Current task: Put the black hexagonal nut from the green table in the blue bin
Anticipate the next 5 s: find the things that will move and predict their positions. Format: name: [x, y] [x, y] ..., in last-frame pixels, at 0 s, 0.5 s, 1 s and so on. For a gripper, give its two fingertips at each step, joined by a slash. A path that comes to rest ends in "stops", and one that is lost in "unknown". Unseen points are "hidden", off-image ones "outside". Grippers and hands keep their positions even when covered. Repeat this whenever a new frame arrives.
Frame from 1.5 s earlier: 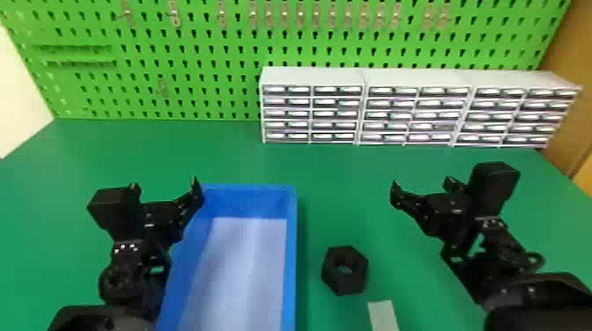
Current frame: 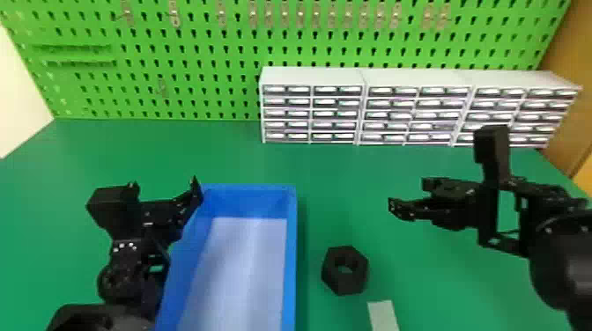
robot's right gripper: [387, 200]/[418, 183] [384, 217]/[412, 195] [382, 231]/[408, 206] [382, 244]/[404, 218] [379, 249]/[400, 224] [375, 251]/[397, 226] [368, 246]/[390, 220] [359, 244]/[382, 219] [358, 245]/[381, 220] [352, 247]/[375, 222] [349, 258]/[372, 232]

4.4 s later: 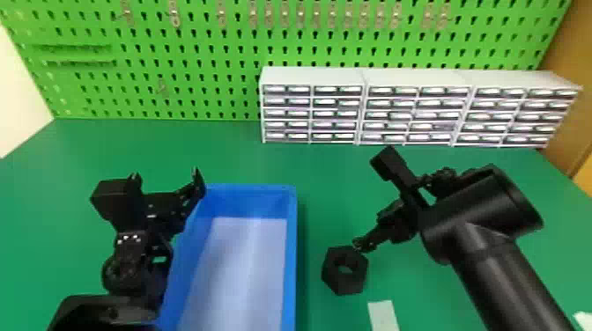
black hexagonal nut: [345, 270] [345, 270] [345, 270] [346, 272] [351, 273] [357, 267] [360, 262] [365, 251] [367, 234] [364, 207] [352, 178]
robot's right gripper: [353, 245]/[377, 220] [350, 256]/[372, 230] [346, 263]/[368, 236] [344, 268]/[366, 241] [346, 273]/[363, 253] [350, 269]/[357, 260] [354, 263]/[362, 255] [361, 248]/[366, 243] [361, 232]/[366, 229] [356, 202]/[361, 200] [344, 170]/[349, 167]

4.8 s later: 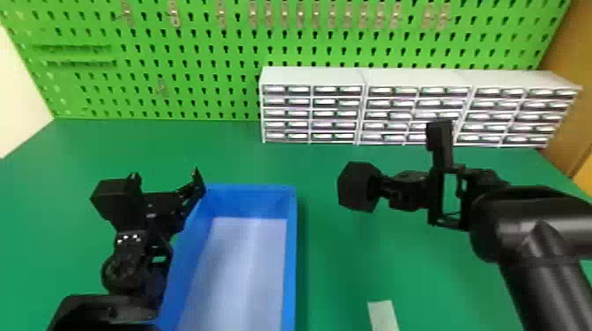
black hexagonal nut: [360, 187] [337, 172] [303, 180] [272, 198] [249, 222] [236, 236] [246, 241] [254, 240] stops
robot's left gripper: [138, 175]/[195, 170] [138, 174]/[194, 169] [133, 173]/[190, 167] [129, 171]/[186, 165] [123, 170]/[181, 164] [121, 169]/[179, 163] [122, 169]/[180, 163] [123, 169]/[181, 164] [126, 169]/[184, 163] [127, 169]/[185, 164] [130, 172]/[188, 166]
robot's right gripper: [351, 181]/[356, 179] [327, 164]/[332, 161] [292, 171]/[298, 168] [259, 192]/[265, 187] [238, 215]/[244, 210] [230, 227]/[240, 218] [236, 236]/[261, 211] [266, 207]/[292, 188] [324, 161]/[355, 150] [368, 145]/[408, 144] [409, 164]/[457, 166]

